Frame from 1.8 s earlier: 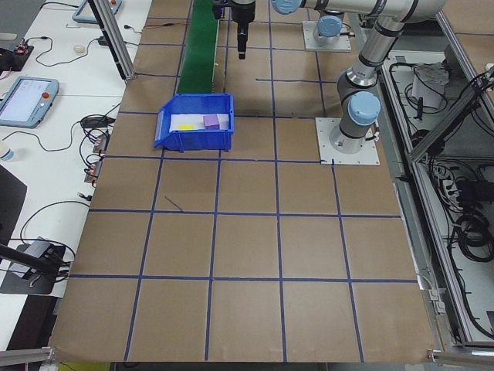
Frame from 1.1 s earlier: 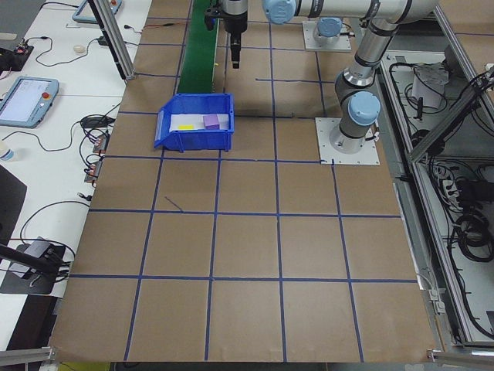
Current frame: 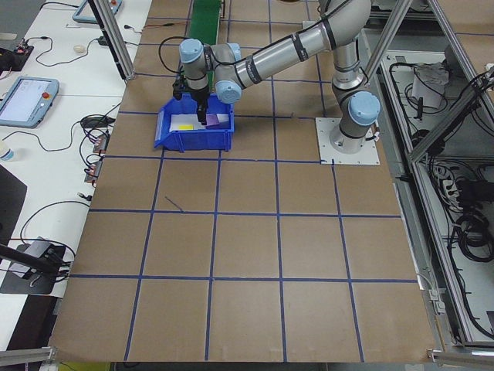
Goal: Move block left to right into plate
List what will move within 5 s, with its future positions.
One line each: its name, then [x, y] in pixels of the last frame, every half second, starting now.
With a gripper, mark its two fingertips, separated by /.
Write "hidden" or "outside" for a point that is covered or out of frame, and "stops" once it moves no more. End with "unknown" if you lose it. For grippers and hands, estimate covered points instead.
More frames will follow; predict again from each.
purple block: [211, 123] [206, 117] [200, 112] [195, 90] [194, 73] [196, 78] [197, 76] [197, 73] [197, 70] [198, 66] [199, 62]
robot's left gripper: [204, 124]/[206, 109] [213, 126]/[213, 120] [205, 119]/[205, 114] [193, 87]/[193, 81] [194, 71]/[196, 65] [196, 80]/[200, 68] [196, 82]/[200, 67] [191, 77]/[196, 62] [179, 88]/[183, 73] [170, 97]/[173, 82] [168, 102]/[171, 86]

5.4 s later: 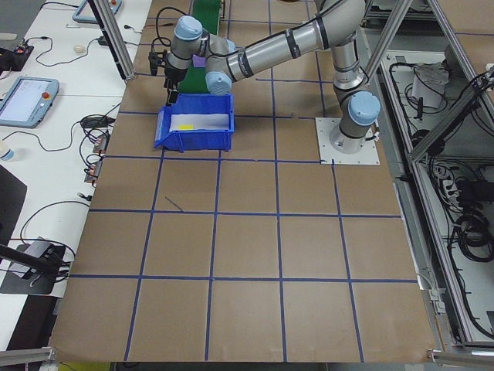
purple block: [199, 59] [200, 53] [200, 48] [201, 43] [201, 39] [202, 35] hidden hidden hidden hidden hidden
yellow block: [186, 131] [186, 131] [186, 131] [186, 131] [186, 131] [186, 131] [188, 120] [191, 99] [194, 78] stops
robot's left gripper: [168, 105]/[166, 88] [180, 112]/[165, 99] [194, 121]/[173, 116] [198, 126]/[177, 124] [198, 130]/[181, 129] [196, 132]/[183, 131] [191, 126]/[179, 125] [193, 102]/[180, 100] [200, 76]/[189, 73] [205, 71]/[191, 68] [206, 75]/[187, 70]
robot's right gripper: outside outside outside [220, 2]/outside [209, 17]/[213, 12] [207, 23]/[212, 18] [206, 24]/[211, 20] [206, 28]/[209, 25] [204, 27]/[205, 25] outside outside

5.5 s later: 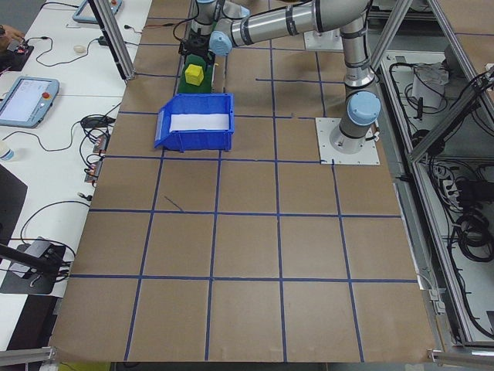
yellow block: [194, 75] [194, 70] [195, 65] [196, 60] [197, 55] [197, 51] [198, 47] [199, 42] [199, 38] [199, 29] [199, 23]
robot's left gripper: [205, 69]/[186, 62] [205, 73]/[187, 63] [220, 74]/[204, 63] [229, 65]/[220, 52] [226, 64]/[225, 49] [224, 65]/[225, 48] [227, 64]/[228, 48] [232, 63]/[234, 47] [237, 57]/[239, 40] stops
robot's right gripper: outside outside outside [216, 1]/outside [204, 18]/[208, 12] [200, 25]/[206, 20] [199, 30]/[205, 26] [197, 33]/[204, 30] [197, 36]/[203, 33] [198, 41]/[201, 39] [204, 12]/[204, 9]

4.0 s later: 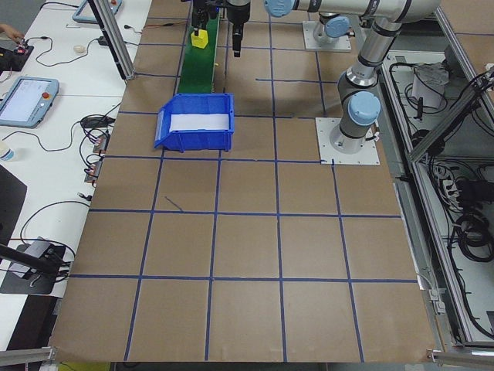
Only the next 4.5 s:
yellow block: [199, 39] [199, 29] [199, 23] hidden hidden hidden hidden hidden hidden hidden
robot's right gripper: [197, 36]/[203, 33] [198, 41]/[201, 39] [203, 14]/[203, 10] outside outside outside outside outside outside [237, 6]/outside

